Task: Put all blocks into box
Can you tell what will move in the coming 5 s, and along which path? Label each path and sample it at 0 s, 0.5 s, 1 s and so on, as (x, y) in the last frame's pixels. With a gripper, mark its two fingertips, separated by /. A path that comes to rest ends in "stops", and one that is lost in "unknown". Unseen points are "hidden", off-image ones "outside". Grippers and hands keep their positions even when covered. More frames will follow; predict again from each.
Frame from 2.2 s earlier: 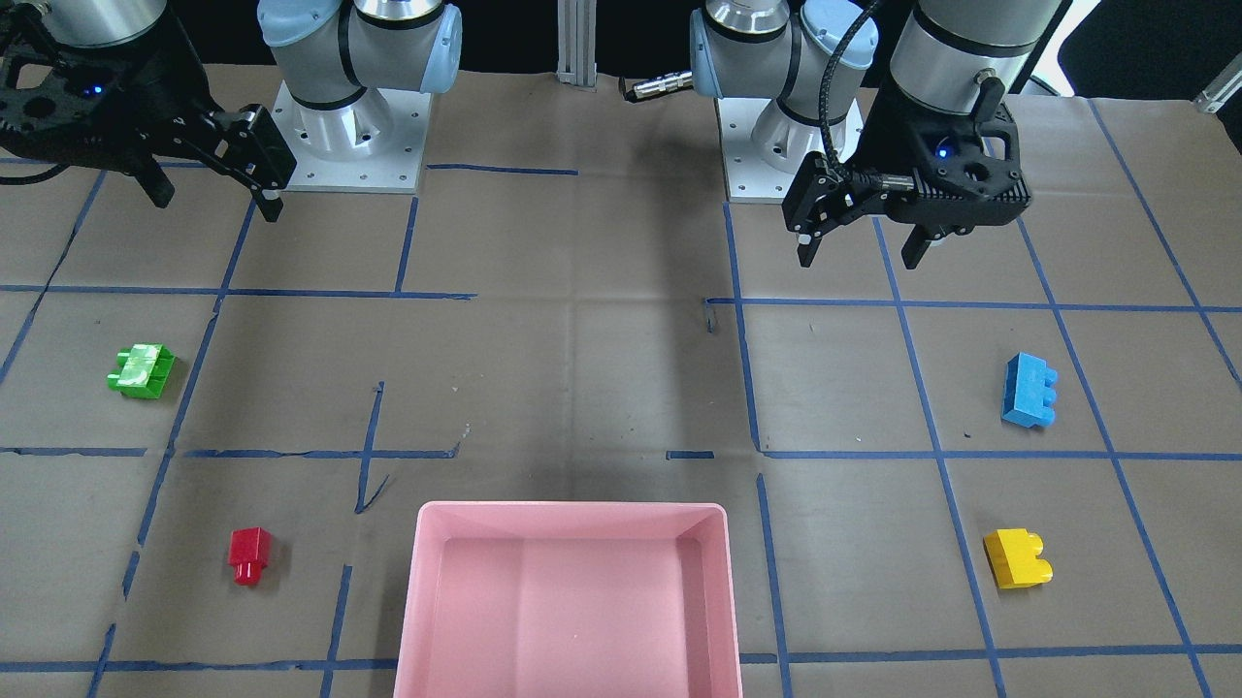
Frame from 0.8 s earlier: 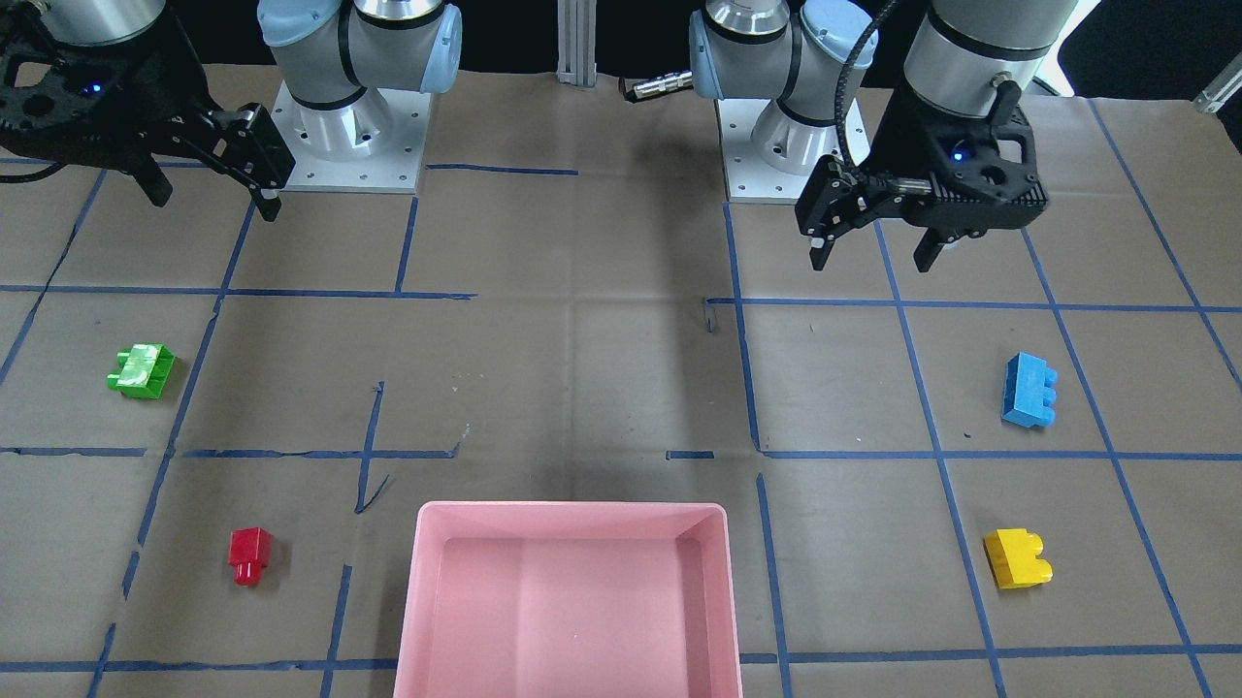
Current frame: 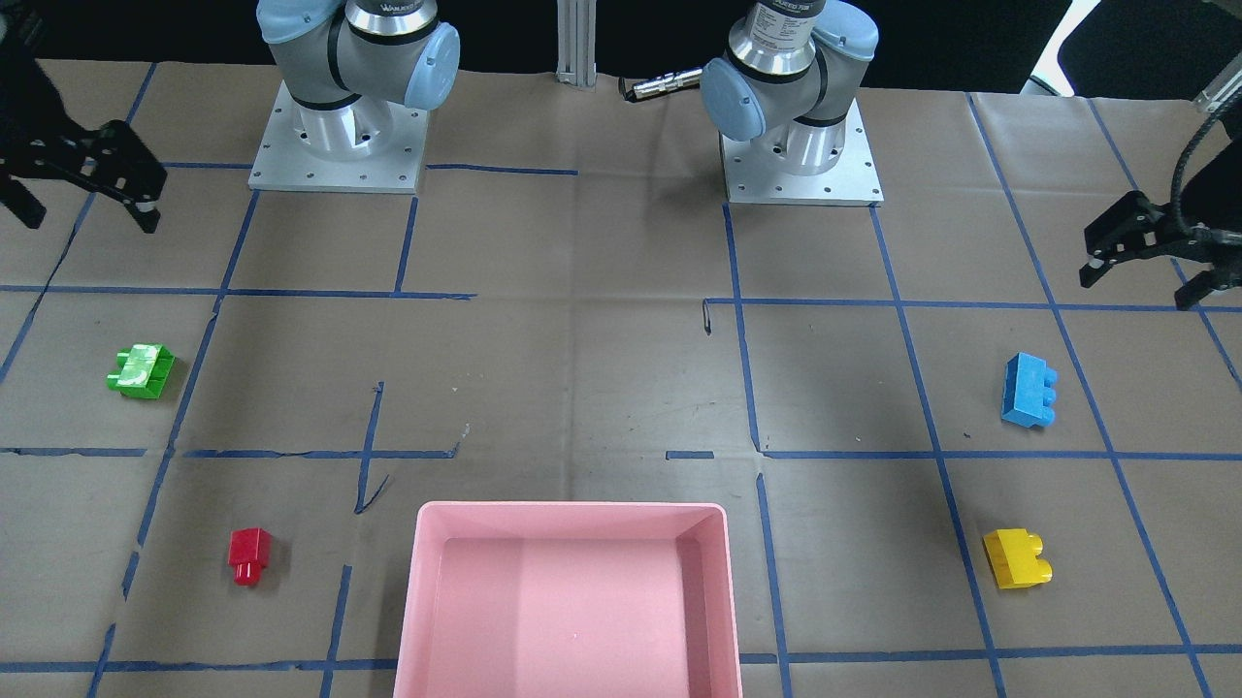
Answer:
blue block: (1030, 390) (1030, 390) (1030, 390) (1030, 390) (1030, 390) (1030, 390) (1030, 390) (1030, 390) (1032, 394) (1013, 411) (984, 434)
green block: (140, 370) (140, 370) (140, 370) (140, 370) (140, 370) (140, 370) (140, 370) (140, 370) (140, 370) (127, 372) (107, 374)
robot's left gripper: (1170, 305)/(1082, 285) (1200, 335)/(1117, 297) (1158, 371)/(1086, 329) (1121, 410)/(1053, 378) (1072, 418)/(1009, 389) (1060, 419)/(1000, 390) (1052, 420)/(994, 390) (1054, 415)/(999, 387) (1044, 413)/(1005, 393) (1078, 413)/(1036, 394) (1136, 421)/(1084, 402)
robot's right gripper: (155, 226)/(49, 221) (73, 254)/outside (91, 313)/(0, 313) (110, 329)/(29, 324) (132, 345)/(58, 340) (148, 359)/(78, 355) (160, 359)/(91, 356) (168, 360)/(100, 358) (171, 361)/(104, 358) (172, 362)/(107, 359) (158, 365)/(113, 363)

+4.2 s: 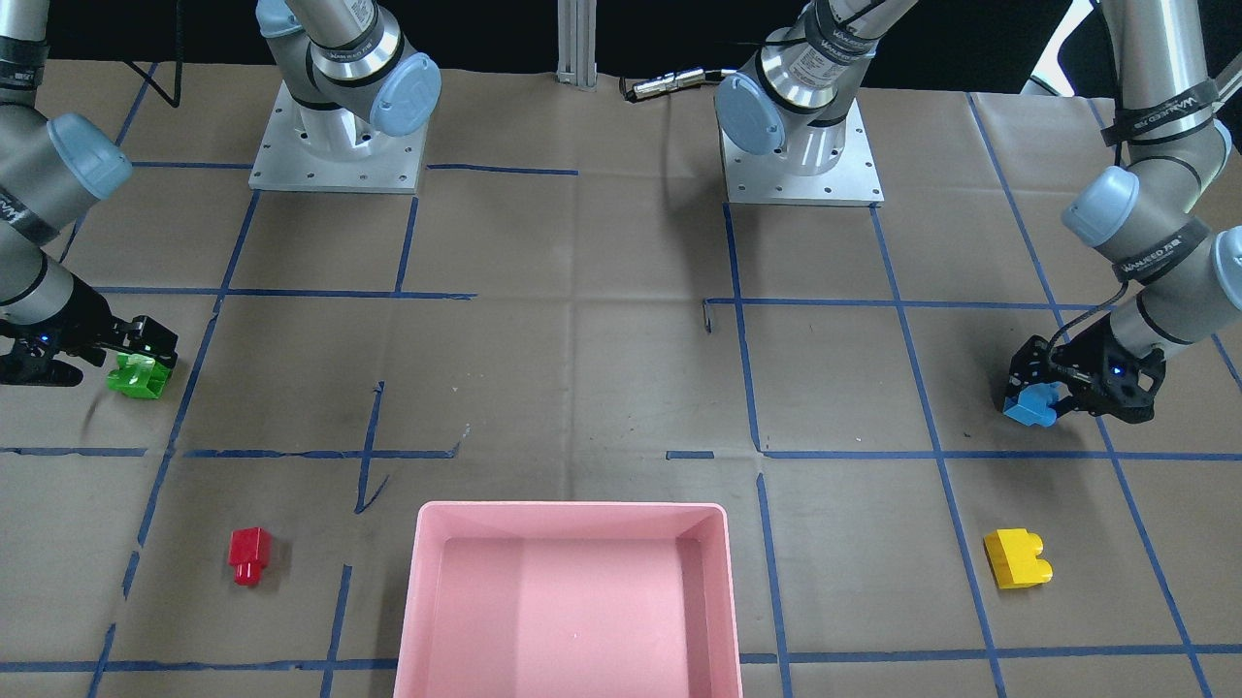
blue block: (1032, 396) (1003, 419) (974, 442) (945, 465) (827, 524) (709, 583) (630, 625) stops
green block: (140, 370) (120, 372) (101, 374) (81, 376) (83, 418) (84, 459) (136, 496) (287, 523) (416, 553) (499, 590) (553, 614)
robot's left gripper: (1047, 412)/(1009, 393) (1101, 412)/(1056, 393) (1129, 434)/(1074, 417) (969, 486)/(909, 483) (731, 543)/(668, 550) (662, 612)/(603, 619) (683, 624)/(609, 633) (752, 584)/(653, 597) (952, 577)/(855, 588) (1138, 566)/(1052, 573) (1131, 580)/(1056, 586)
robot's right gripper: (172, 361)/(105, 359) (169, 362)/(112, 360) (148, 366)/(102, 364) (111, 368)/(60, 367) (73, 389)/(17, 387) (72, 438)/(10, 434) (163, 495)/(103, 486) (296, 517)/(242, 500) (476, 538)/(425, 517) (575, 569)/(525, 545) (594, 587)/(517, 552)

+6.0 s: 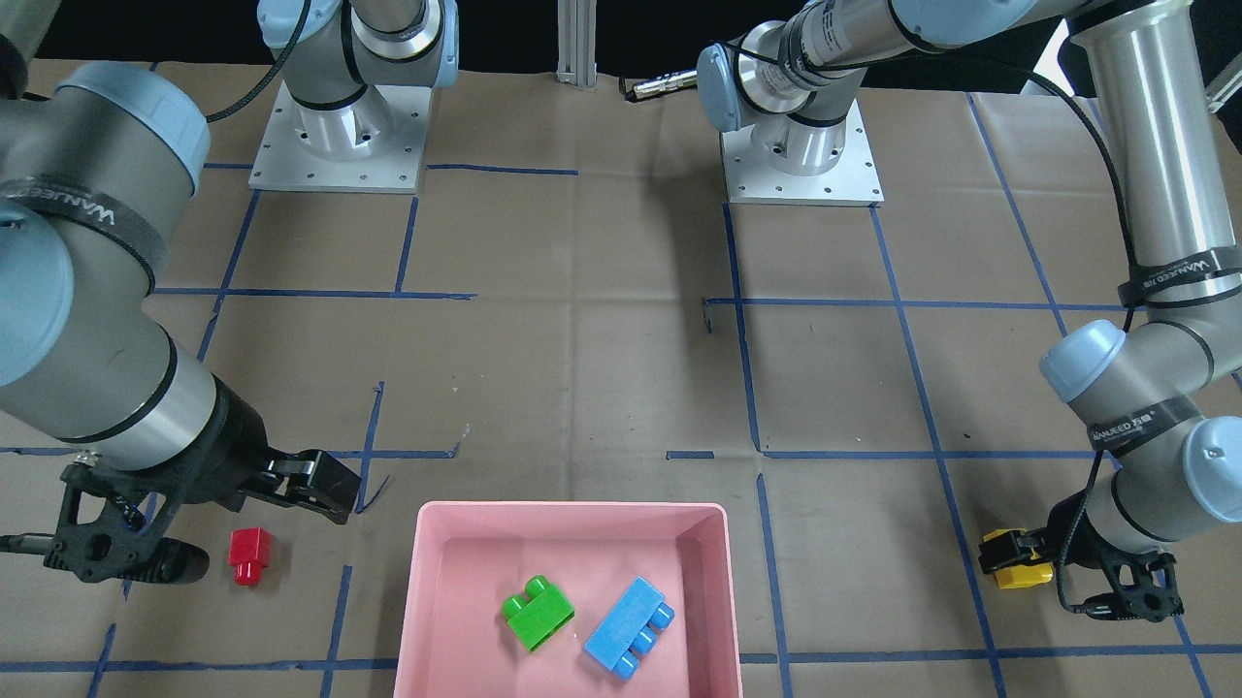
yellow block: (1017, 558) (1017, 558) (1027, 554) (1041, 546) (1056, 539) (823, 556) (704, 584) (642, 616) (619, 622) stops
red block: (248, 554) (248, 554) (248, 554) (248, 554) (248, 554) (248, 554) (232, 565) (208, 580) (212, 582) (315, 561) (417, 539)
robot's left gripper: (1049, 560)/(984, 565) (1042, 553)/(981, 557) (1033, 553)/(991, 556) (1074, 537)/(1027, 540) (1071, 524)/(1013, 526) (860, 531)/(799, 542) (675, 571)/(615, 584) (660, 604)/(593, 617) (748, 584)/(652, 597) (901, 451)/(797, 452) (922, 323)/(822, 315)
robot's right gripper: (349, 514)/(254, 500) (298, 514)/(204, 509) (280, 518)/(194, 515) (271, 534)/(190, 531) (283, 547)/(205, 544) (297, 543)/(223, 541) (280, 545)/(247, 544) (254, 561)/(224, 560) (202, 563)/(168, 562) (264, 519)/(231, 514) (457, 521)/(429, 509)

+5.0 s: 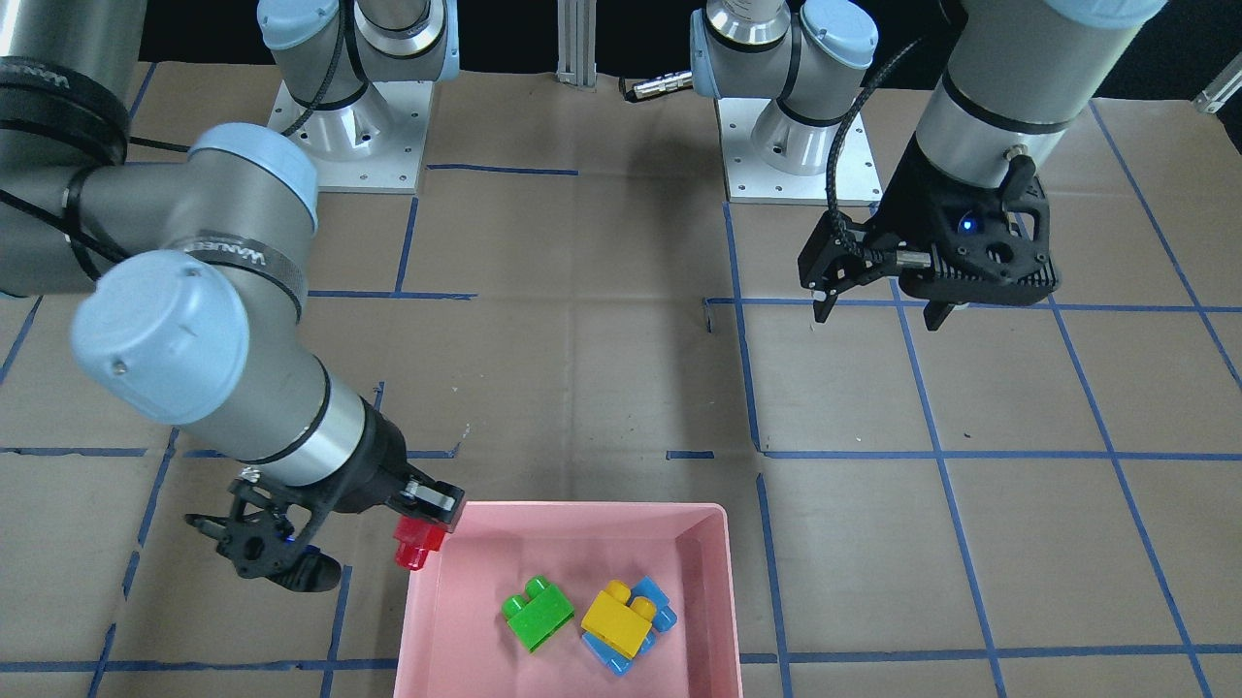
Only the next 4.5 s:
red block: (417, 539) (545, 568) (561, 559) (576, 551) (586, 545) stops
robot's left gripper: (922, 323)/(822, 315) (919, 282)/(819, 271) stops
robot's right gripper: (457, 521)/(429, 509) (572, 550)/(544, 536) (596, 554)/(527, 523) (530, 527)/(448, 503) (381, 401)/(280, 393) (347, 244)/(243, 238) (358, 232)/(263, 226) (360, 237)/(266, 231) stops

